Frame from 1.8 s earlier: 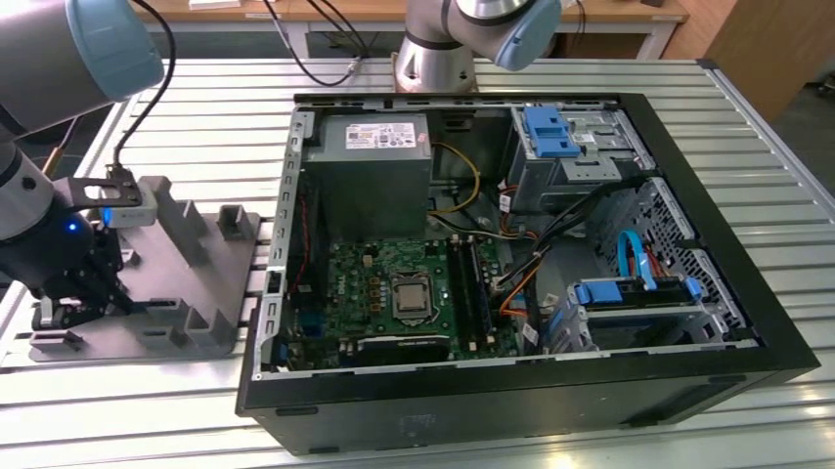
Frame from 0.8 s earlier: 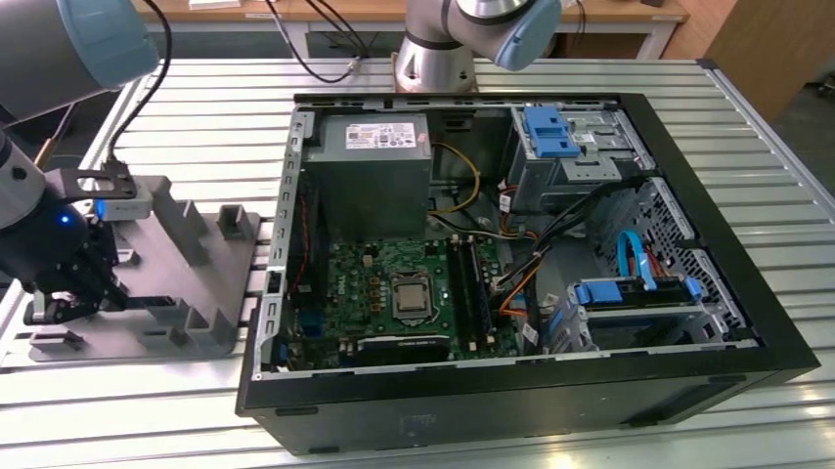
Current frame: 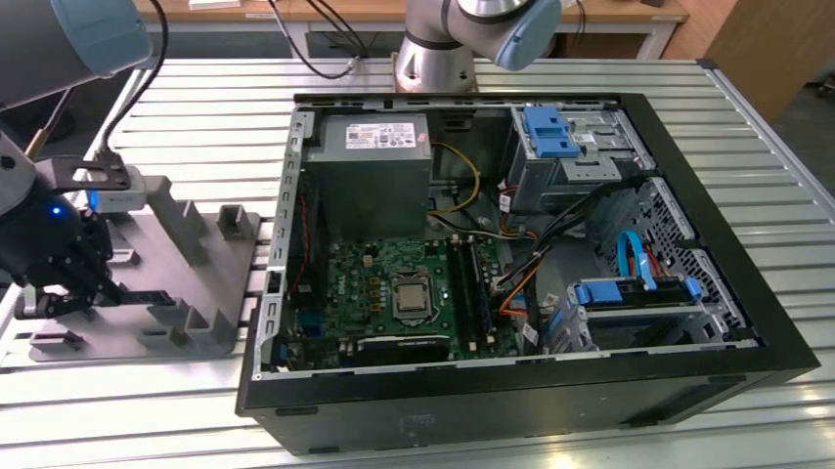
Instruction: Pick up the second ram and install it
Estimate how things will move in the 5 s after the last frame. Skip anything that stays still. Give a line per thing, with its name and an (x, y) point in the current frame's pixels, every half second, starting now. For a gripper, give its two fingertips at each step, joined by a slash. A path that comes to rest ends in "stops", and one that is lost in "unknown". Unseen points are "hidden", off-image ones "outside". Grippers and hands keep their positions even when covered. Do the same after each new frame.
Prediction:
green RAM stick: (108, 300) (107, 298) (105, 296) (103, 294) (102, 291) (100, 289) (98, 287) (96, 285) (95, 283) stops
gripper: (121, 308)/(120, 311) (119, 306)/(118, 309) (117, 304)/(116, 308) (115, 303)/(114, 306) (114, 301)/(113, 304) (112, 299)/(110, 302) (110, 297)/(109, 300) (108, 295)/(107, 298) (106, 293)/(105, 296) stops

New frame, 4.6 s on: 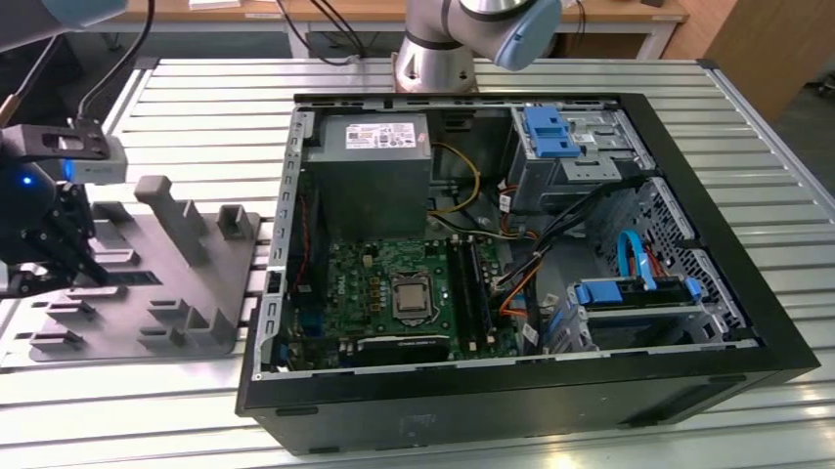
green RAM stick: (93, 280) (91, 277) (89, 275) (87, 274) (86, 271) (83, 268) (81, 266) (80, 264) (78, 261) stops
gripper: (104, 290)/(103, 293) (102, 288)/(101, 291) (100, 286)/(99, 289) (99, 284)/(97, 287) (97, 282)/(95, 285) (95, 279)/(94, 283) (93, 277)/(92, 280) (91, 275)/(90, 278) (89, 273)/(88, 276) (87, 270)/(86, 273) (85, 267)/(84, 271)

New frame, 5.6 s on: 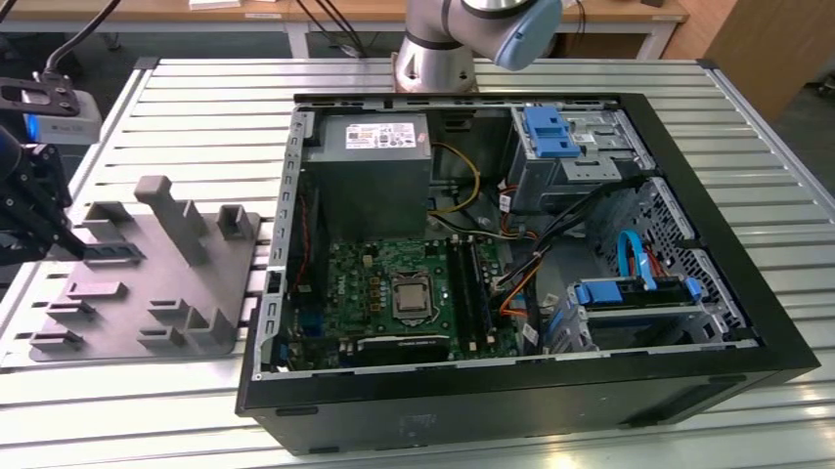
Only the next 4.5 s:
green RAM stick: (72, 253) (70, 250) (68, 248) (66, 245) (64, 243) (61, 239) (58, 234) (54, 230) (51, 225) (47, 227)
gripper: (82, 264)/(81, 268) (80, 261)/(79, 265) (79, 259)/(77, 263) (77, 257)/(75, 261) (75, 255)/(74, 258) (73, 252)/(72, 256) (70, 248)/(68, 252) (65, 244)/(64, 247) (60, 238)/(58, 242) (55, 237)/(54, 241)

